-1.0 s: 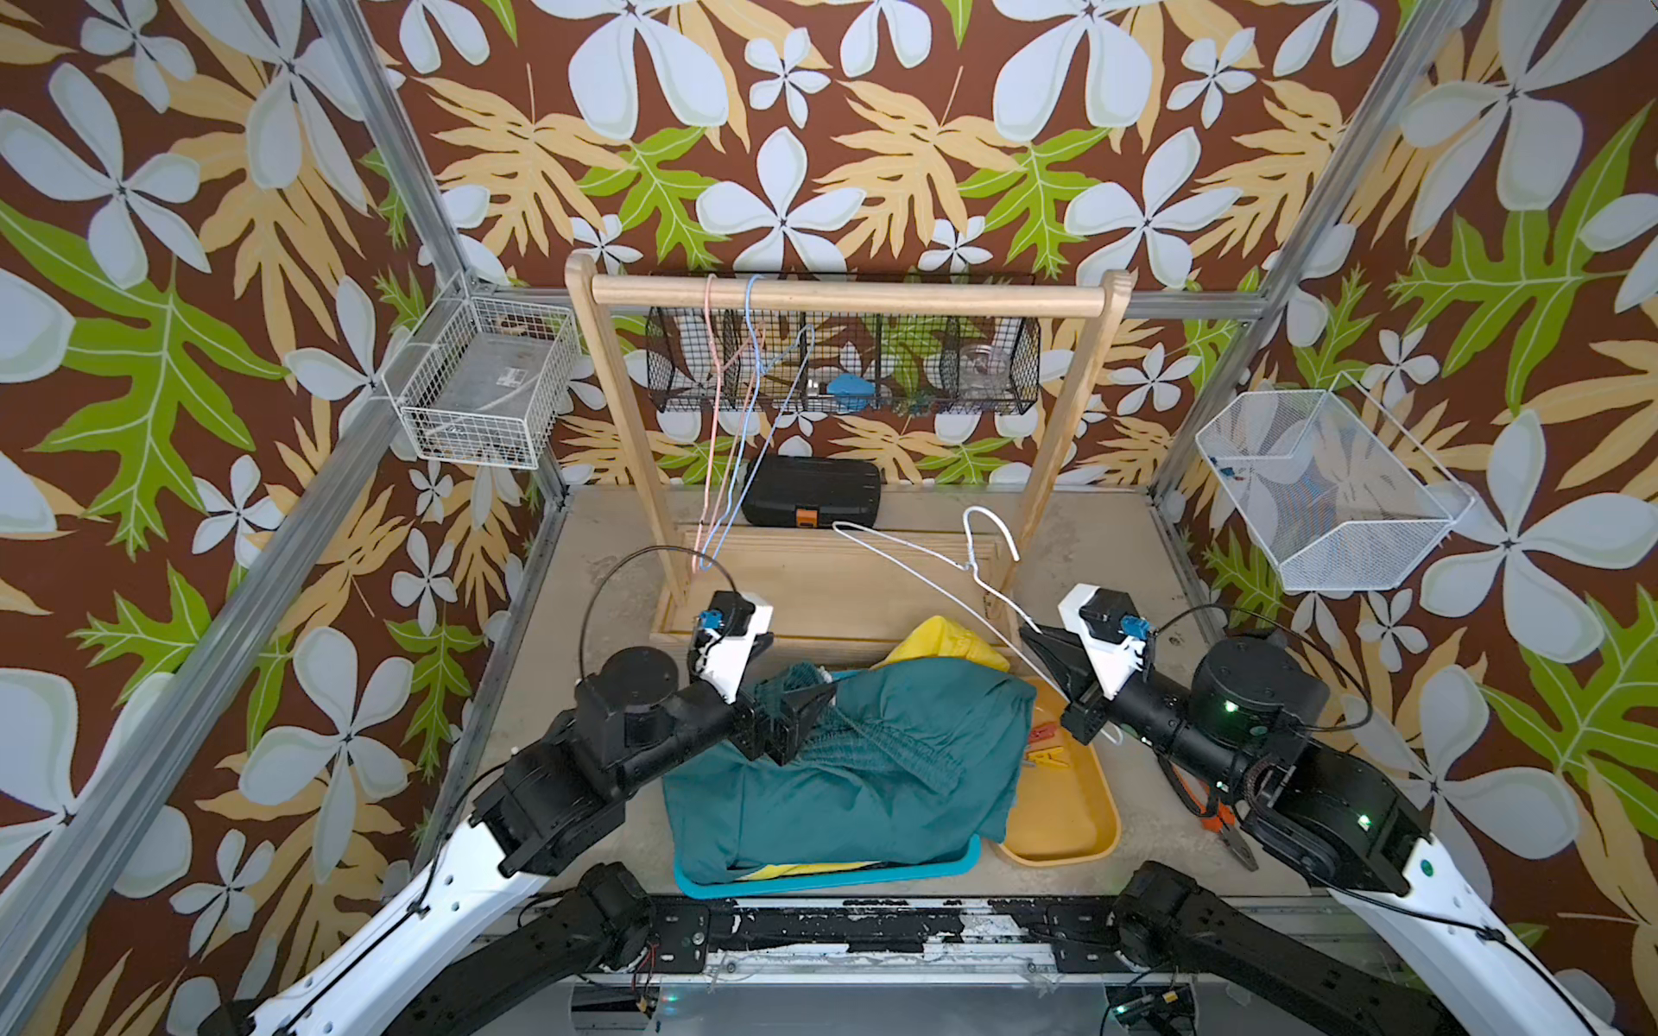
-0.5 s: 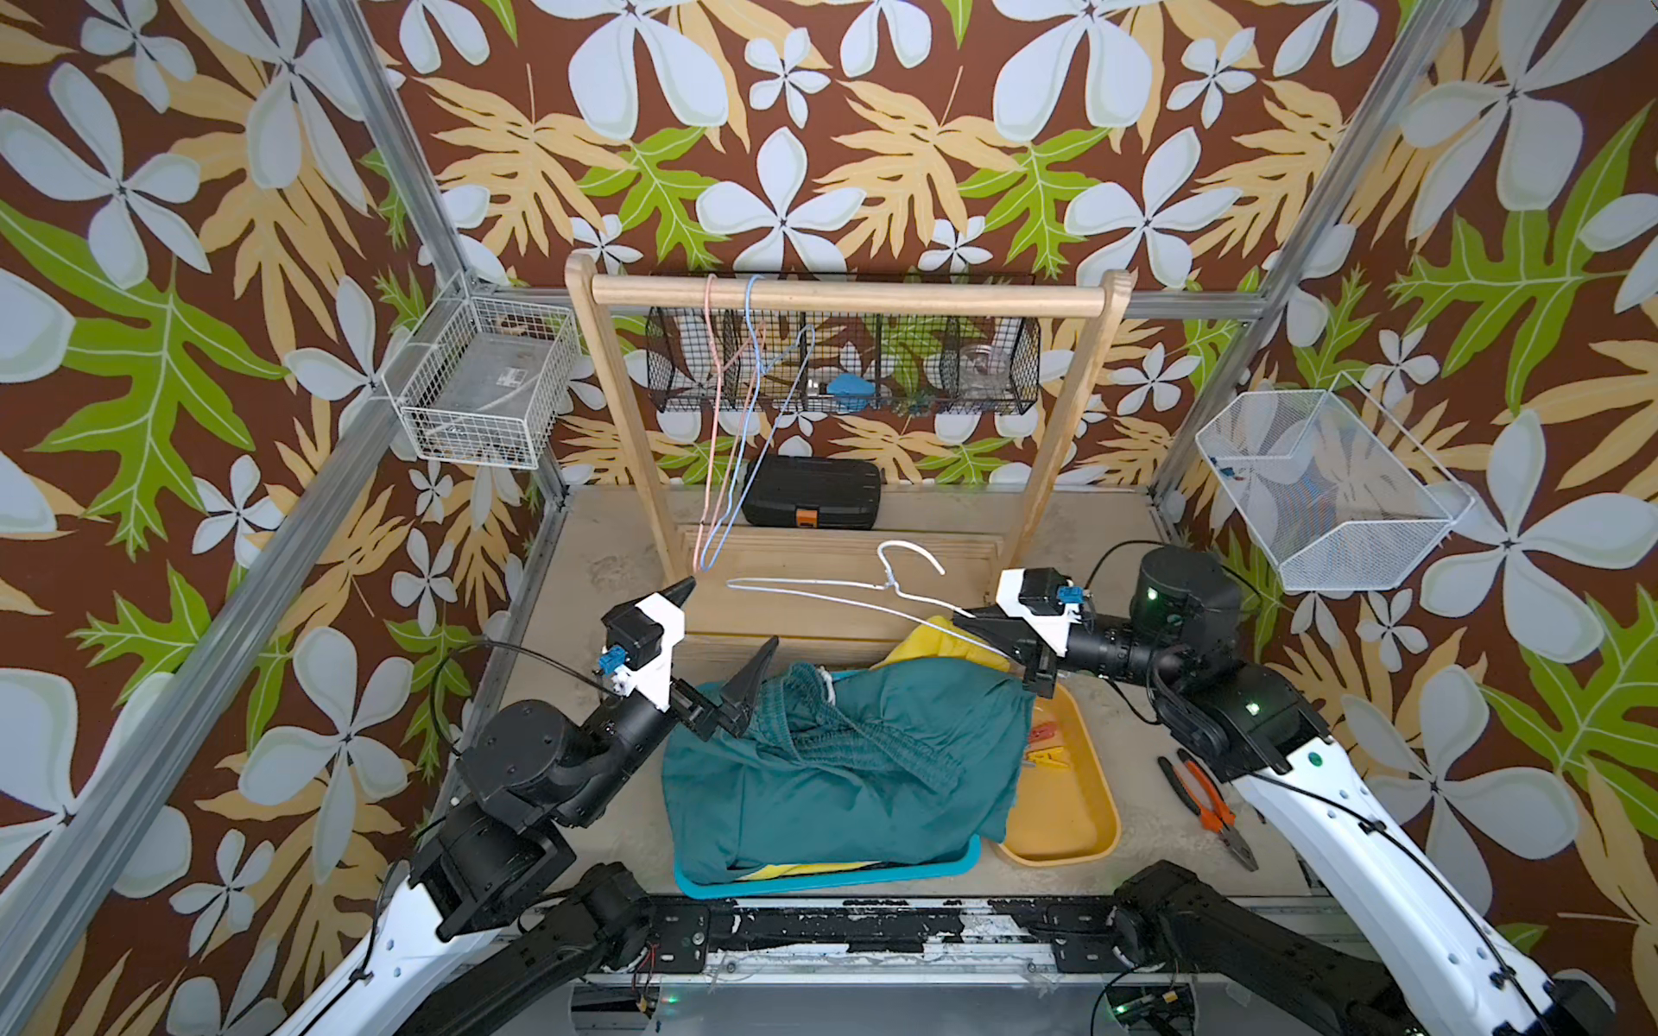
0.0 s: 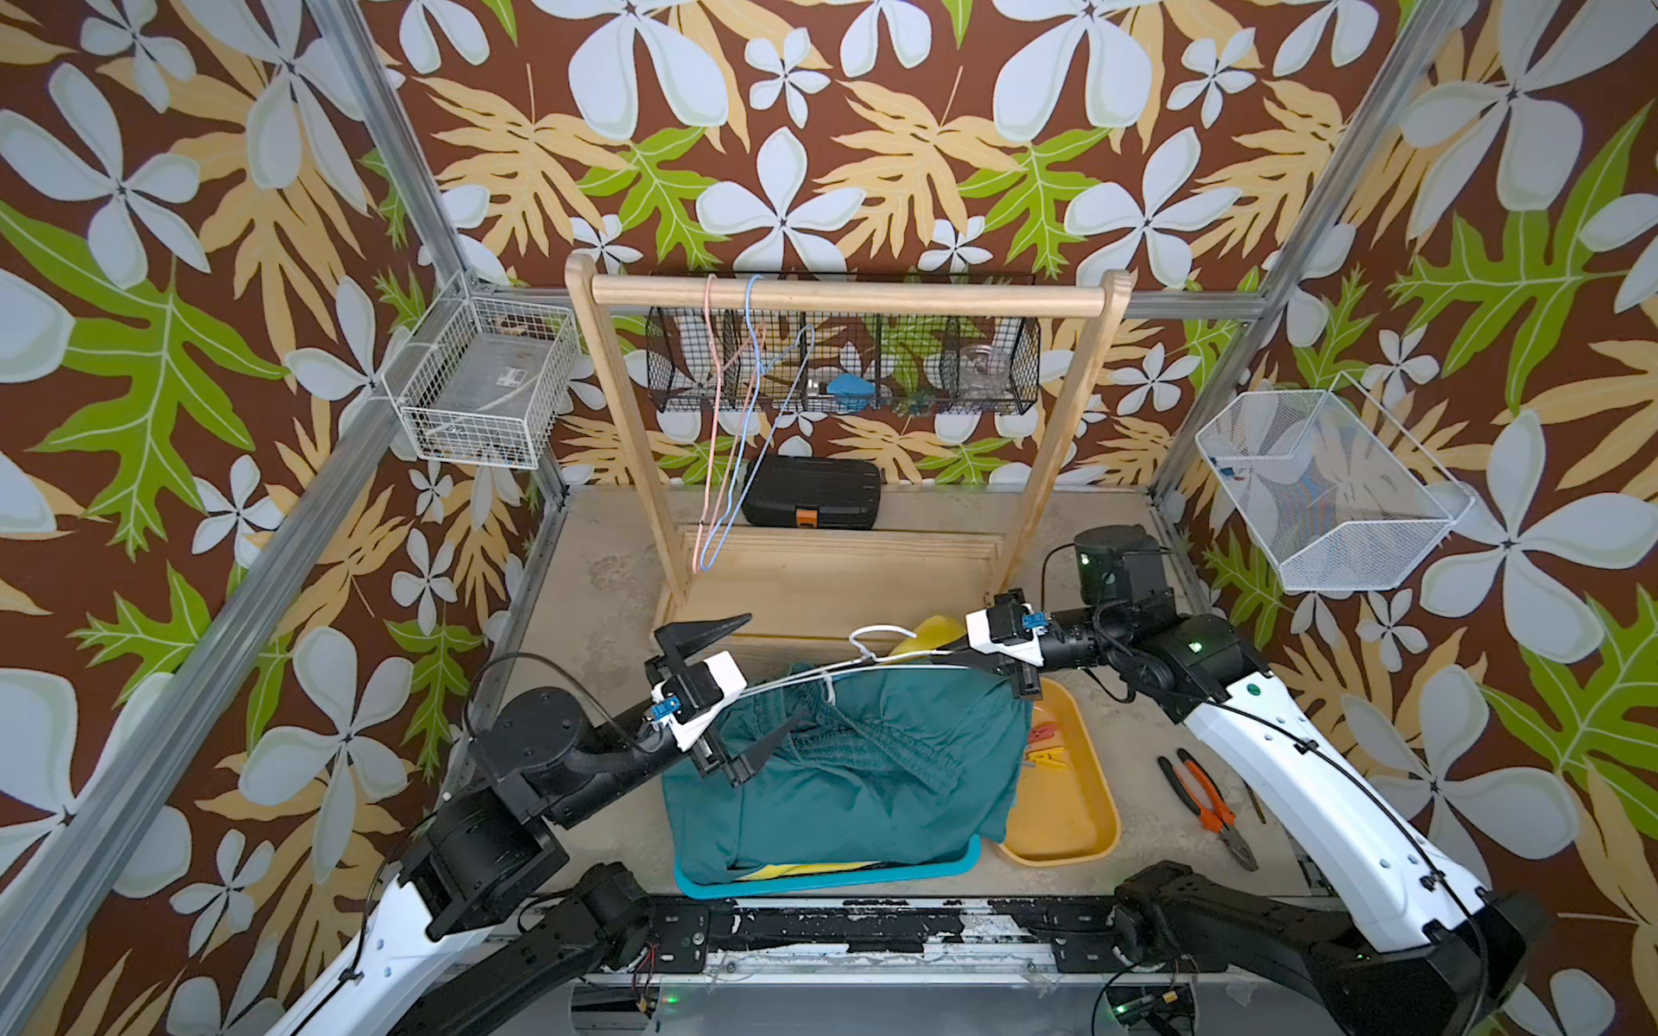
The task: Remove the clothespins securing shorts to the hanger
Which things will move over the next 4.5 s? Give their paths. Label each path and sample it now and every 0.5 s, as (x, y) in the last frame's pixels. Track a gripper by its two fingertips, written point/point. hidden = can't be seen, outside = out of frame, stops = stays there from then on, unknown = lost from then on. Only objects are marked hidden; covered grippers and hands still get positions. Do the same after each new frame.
white wire hanger: (865, 668) (870, 689) (873, 686) (868, 657) (836, 521) (827, 393) (852, 382) (844, 406) stops
robot's left gripper: (753, 618)/(807, 706) (797, 666)/(823, 752) (793, 704)/(803, 735) (788, 713)/(790, 716) (764, 602)/(767, 603) (803, 474)/(806, 475) (834, 448)/(837, 448) (762, 481)/(840, 493) (667, 604)/(746, 611) (595, 641)/(674, 625)
robot's right gripper: (933, 660)/(932, 657) (946, 685)/(945, 682) (946, 690)/(945, 686) (952, 698)/(959, 601) (1057, 551)/(1138, 512) (1056, 627)/(1124, 607) (1051, 658)/(1117, 638) (1044, 661)/(1109, 642) (1053, 658)/(1124, 657) (1054, 659)/(1128, 664)

